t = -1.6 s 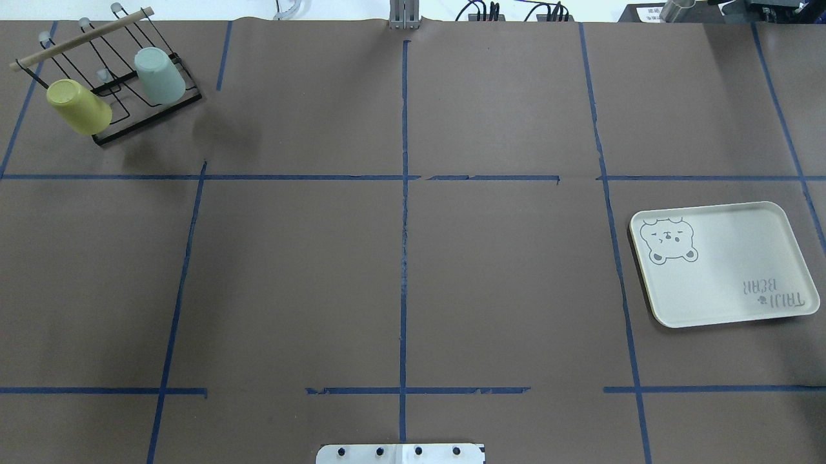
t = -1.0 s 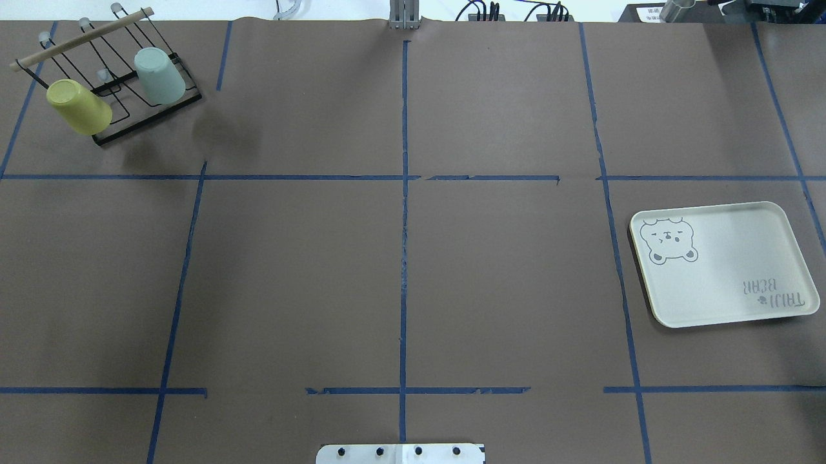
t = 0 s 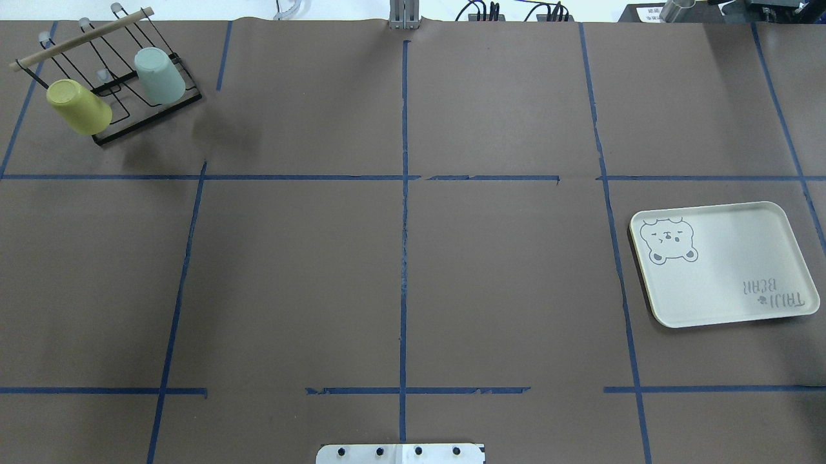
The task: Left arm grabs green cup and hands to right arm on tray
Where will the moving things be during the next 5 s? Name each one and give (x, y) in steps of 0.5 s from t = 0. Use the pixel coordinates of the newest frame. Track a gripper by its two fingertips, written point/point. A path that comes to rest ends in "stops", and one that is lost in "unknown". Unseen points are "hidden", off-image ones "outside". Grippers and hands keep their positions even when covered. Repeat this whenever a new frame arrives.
pale green cup: (160, 75) (160, 75) (160, 75) (160, 75) (160, 75) (160, 75) (161, 76) (154, 57) (173, 70) (205, 95) (298, 168)
robot's left gripper: outside outside (14, 110)/(70, 109) (96, 62)/(152, 62) (122, 46)/(175, 48) (127, 58)/(179, 61) (133, 70)/(177, 72) (137, 52)/(175, 52) (109, 32)/(154, 31) (188, 94)/(231, 86) (309, 179)/(344, 157)
robot's right gripper: outside outside outside outside outside outside outside outside outside (773, 229)/(818, 227) (648, 227)/(684, 237)

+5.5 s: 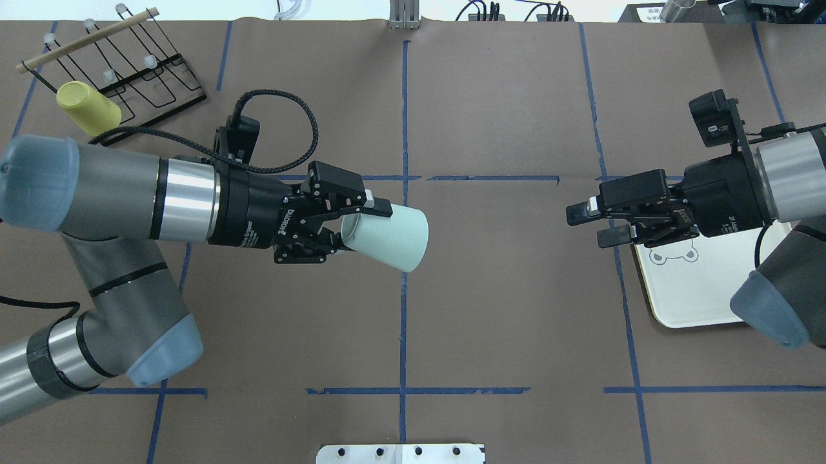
pale green cup: (386, 237) (402, 286) (410, 303) (418, 321) (428, 312) (438, 307) (433, 300) (431, 295) (440, 296) (536, 238) (639, 202)
robot's left gripper: (369, 242)/(391, 211) (393, 304)/(405, 271) (406, 309)/(409, 272) (411, 326)/(410, 290) (425, 323)/(420, 284) (437, 321)/(430, 281) (436, 320)/(428, 280) (426, 324)/(412, 267) (421, 316)/(407, 258) (407, 296)/(401, 244) (382, 238)/(393, 193)
robot's right gripper: (568, 217)/(597, 239) (544, 242)/(563, 273) (495, 280)/(495, 325) (488, 261)/(482, 311) (478, 248)/(472, 301) (457, 247)/(455, 293) (445, 262)/(445, 278) (444, 271)/(444, 273) (461, 271)/(461, 273) (565, 210)/(565, 212) (663, 177)/(662, 179)

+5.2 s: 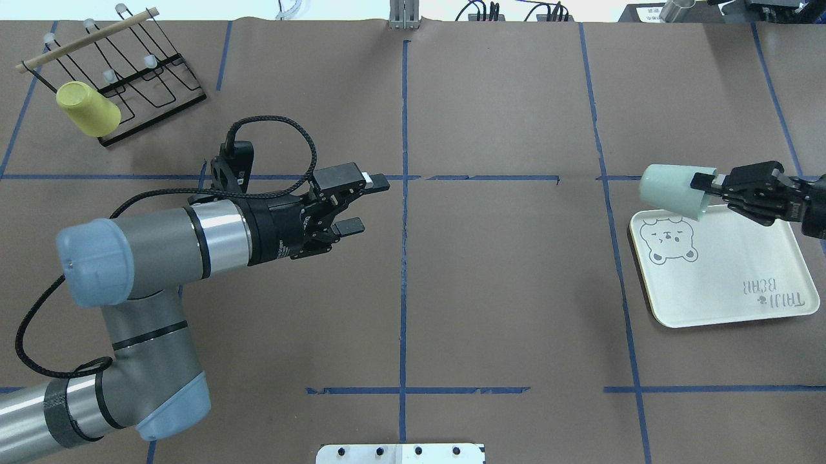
pale green cup: (676, 189) (736, 195) (738, 210) (741, 225) (740, 234) (737, 236) stops
robot's left gripper: (366, 224)/(387, 184) (304, 199)/(346, 180) (258, 178)/(305, 163) (237, 174)/(286, 162) (235, 173)/(285, 161) (236, 173)/(285, 160) (213, 174)/(263, 168) (94, 168)/(147, 180) outside outside outside
robot's right gripper: (690, 179)/(690, 180) (746, 195)/(747, 195) (738, 225)/(739, 225) (735, 226)/(737, 226) (730, 236)/(732, 235) (723, 235)/(744, 232) (754, 204)/(802, 199) outside outside outside outside

